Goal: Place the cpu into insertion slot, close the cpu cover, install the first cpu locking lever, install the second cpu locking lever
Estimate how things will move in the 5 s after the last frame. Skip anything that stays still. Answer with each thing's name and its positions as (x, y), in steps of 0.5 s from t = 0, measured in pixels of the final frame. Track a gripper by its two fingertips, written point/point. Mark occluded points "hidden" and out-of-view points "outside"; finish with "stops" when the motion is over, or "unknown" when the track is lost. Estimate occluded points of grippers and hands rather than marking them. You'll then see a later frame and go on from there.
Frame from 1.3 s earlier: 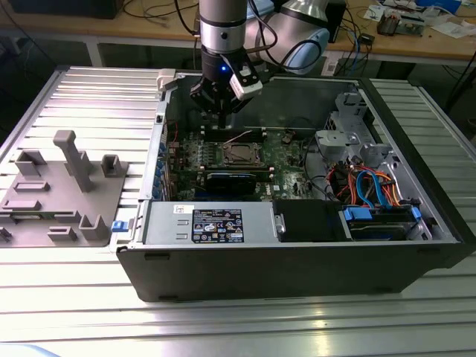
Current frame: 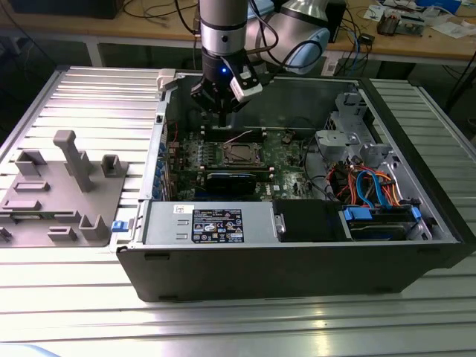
gripper: (223, 125)/(222, 125) (223, 126)/(222, 126) (225, 126)/(224, 126) (225, 127)/(225, 127) (227, 128)/(227, 128) (228, 131)/(228, 131) (232, 132)/(231, 132) (233, 133)/(232, 133) stops

